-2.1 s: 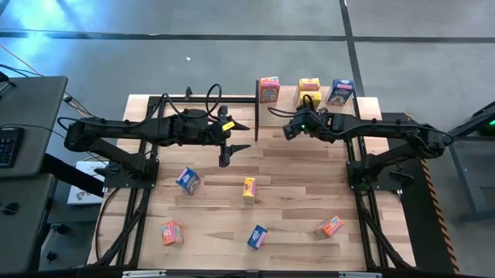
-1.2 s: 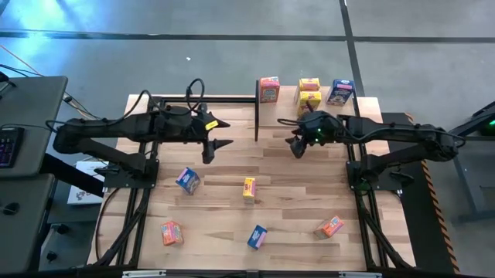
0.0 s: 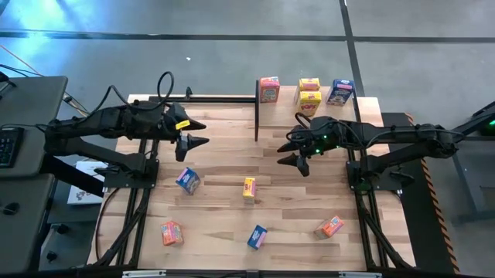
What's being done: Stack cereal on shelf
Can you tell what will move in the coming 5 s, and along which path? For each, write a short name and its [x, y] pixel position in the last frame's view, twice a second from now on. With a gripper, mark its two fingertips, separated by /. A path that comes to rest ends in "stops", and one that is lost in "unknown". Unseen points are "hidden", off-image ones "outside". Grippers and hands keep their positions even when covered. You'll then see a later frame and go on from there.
robot's left gripper: [206, 127]/[209, 139] [202, 132]/[206, 143] [196, 146]/[200, 156] [195, 156]/[200, 165] [197, 178]/[203, 187] [187, 188]/[196, 194] [176, 198]/[188, 201] [170, 211]/[183, 213] [161, 223]/[176, 224] [159, 232]/[174, 232] [158, 233]/[176, 233]
robot's right gripper: [277, 161]/[277, 152] [277, 160]/[277, 150] [279, 156]/[278, 145] [285, 154]/[284, 143] stops

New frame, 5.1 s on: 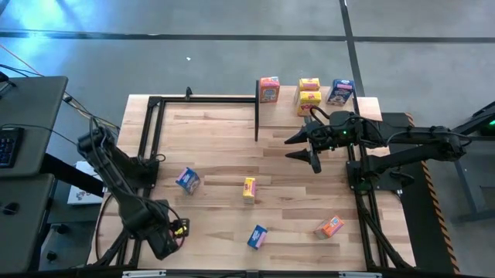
red-pink cereal box: [172, 233] [172, 233] [173, 233] [181, 226] [202, 206] [215, 182] [220, 158] [223, 153] [224, 153] [224, 157] [222, 159]
robot's left gripper: [157, 234]/[175, 233] [160, 233]/[176, 234] [163, 233]/[173, 233] [175, 220]/[183, 224] [192, 197]/[198, 203] [206, 173]/[211, 180] [212, 148]/[214, 156] [217, 140]/[218, 148] [219, 143]/[220, 151] [221, 149]/[222, 156] [221, 150]/[222, 159]

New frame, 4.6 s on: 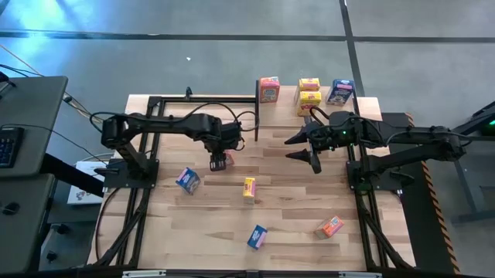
red-pink cereal box: [224, 158] [222, 160] [221, 160] [222, 160] [222, 159] [230, 146] [241, 126] [252, 105] [264, 98] [270, 106] [270, 105]
robot's left gripper: [221, 149]/[221, 157] [221, 150]/[222, 159] [218, 151]/[218, 160] [219, 151]/[220, 161] [219, 153]/[220, 159] [227, 139]/[228, 146] [232, 114]/[233, 121] [240, 94]/[241, 102] [252, 95]/[252, 102] [260, 101]/[260, 109] [260, 101]/[261, 108]

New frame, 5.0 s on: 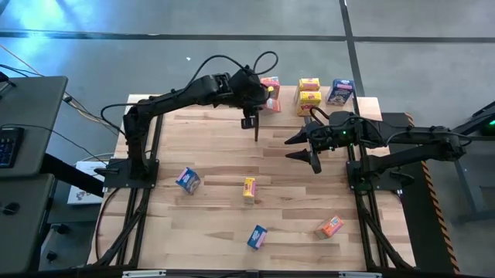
robot's left gripper: [260, 101]/[261, 108] [261, 102]/[262, 109] [261, 100]/[262, 110] [262, 100]/[263, 110] [262, 97]/[263, 110] [253, 98]/[256, 111] [260, 124]/[262, 137] [255, 135]/[257, 149] [249, 141]/[251, 154] [237, 145]/[241, 158] [230, 147]/[234, 159]
robot's right gripper: [286, 155]/[285, 144] [286, 155]/[285, 144] [286, 155]/[285, 144] [286, 155]/[285, 144] [286, 155]/[285, 144] [286, 155]/[285, 144] [286, 155]/[285, 144] [286, 155]/[285, 144] [286, 155]/[285, 144] [283, 130]/[287, 120] [287, 100]/[293, 92]

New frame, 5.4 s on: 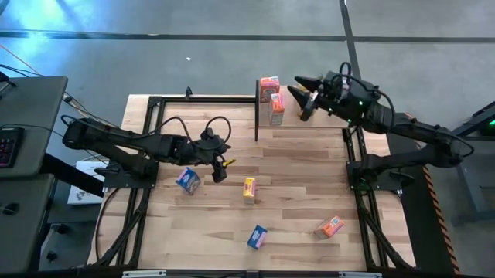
robot's right gripper: [288, 86]/[295, 78] [281, 82]/[290, 76] [276, 91]/[285, 85] [272, 93]/[280, 85] [277, 97]/[288, 93] [274, 103]/[285, 99] [272, 106]/[284, 101] [274, 106]/[283, 101] [272, 107]/[278, 101] [272, 109]/[274, 100] [272, 111]/[272, 101]

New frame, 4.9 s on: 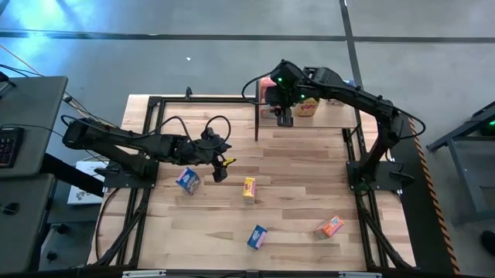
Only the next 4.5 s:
robot's right gripper: [272, 112]/[272, 102] [273, 108]/[272, 99] [271, 109]/[270, 100] [272, 106]/[271, 97] [271, 107]/[270, 98] [271, 106]/[270, 95] [271, 105]/[270, 93] [274, 101]/[273, 89] [279, 106]/[278, 94] [280, 151]/[276, 138]

